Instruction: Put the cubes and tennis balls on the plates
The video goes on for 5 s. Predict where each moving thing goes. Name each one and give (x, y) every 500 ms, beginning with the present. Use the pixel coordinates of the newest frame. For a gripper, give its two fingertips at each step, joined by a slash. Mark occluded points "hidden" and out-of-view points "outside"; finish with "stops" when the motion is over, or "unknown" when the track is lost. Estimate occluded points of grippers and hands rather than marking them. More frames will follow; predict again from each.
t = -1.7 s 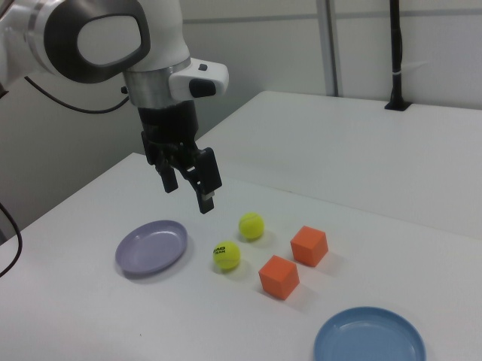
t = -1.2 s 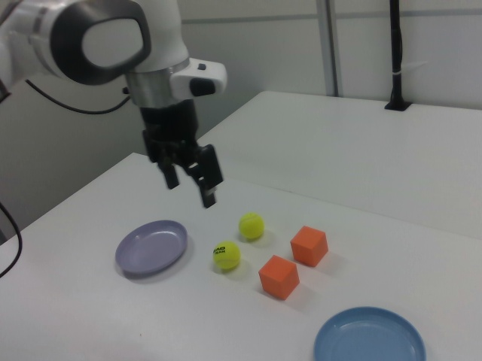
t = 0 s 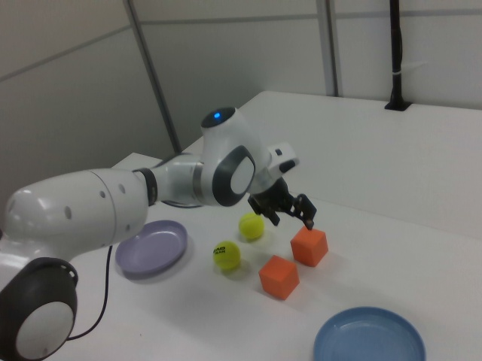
orange cube: (310, 246) (310, 243) (310, 239) (331, 277) (352, 314) (359, 335) (355, 345) (352, 353) stops
gripper: (311, 225)/(279, 222) (323, 248)/(292, 246) (321, 246)/(301, 245) (318, 253)/(296, 250) (366, 335)/(342, 325) (377, 340)/(341, 323) (342, 284)/(308, 272) (290, 230)/(260, 227) (293, 255)/(263, 252) (292, 276)/(261, 275) (290, 282)/(269, 282)

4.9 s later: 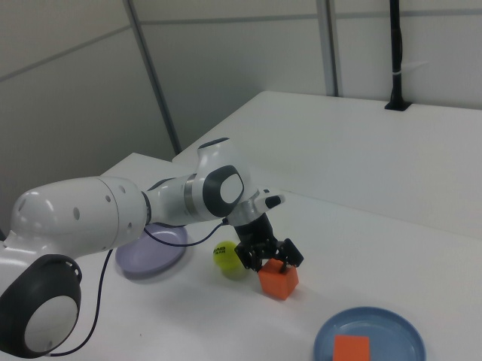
orange cube: (279, 278) (291, 278) (298, 278) (301, 278) (301, 278) (301, 278) (300, 279) (318, 292) (342, 309) (366, 327) (371, 330)
gripper: (291, 282)/(268, 282) (289, 280)/(276, 280) (307, 261)/(279, 260) (326, 273)/(296, 270) (322, 270)/(293, 268) (314, 270)/(285, 267) (318, 287)/(289, 283) (319, 275)/(299, 272) (372, 310)/(350, 302) (382, 323)/(350, 309) (327, 252)/(299, 243)

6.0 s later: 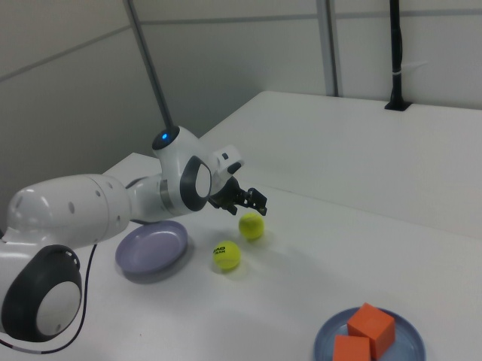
yellow tennis ball: (252, 226) (251, 226) (227, 224) (187, 222) (162, 225) (164, 234) (166, 244) (167, 248) stops
yellow tennis ball with black logo: (227, 256) (227, 256) (227, 256) (227, 256) (228, 256) (230, 257) (232, 258) (230, 252) (225, 243) (220, 233) (205, 229)
gripper: (265, 213)/(238, 212) (265, 222)/(244, 223) (253, 210)/(235, 212) (207, 208)/(189, 210) (171, 223)/(152, 223) (175, 217)/(150, 217) (232, 241)/(208, 241) (242, 260)/(218, 260) (243, 266)/(227, 267) (242, 259)/(226, 260) (192, 220)/(176, 222)

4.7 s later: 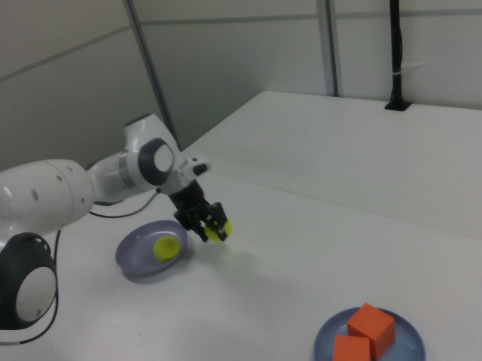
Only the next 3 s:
yellow tennis ball with black logo: (218, 229) (195, 229) (172, 230) (154, 232) (150, 238) (147, 243) (144, 246)
gripper: (229, 242)/(213, 243) (172, 216)/(156, 218) (154, 227)/(137, 229) (155, 218)/(133, 220) (166, 193)/(141, 192) (195, 181)/(169, 179) (189, 202)/(160, 198)

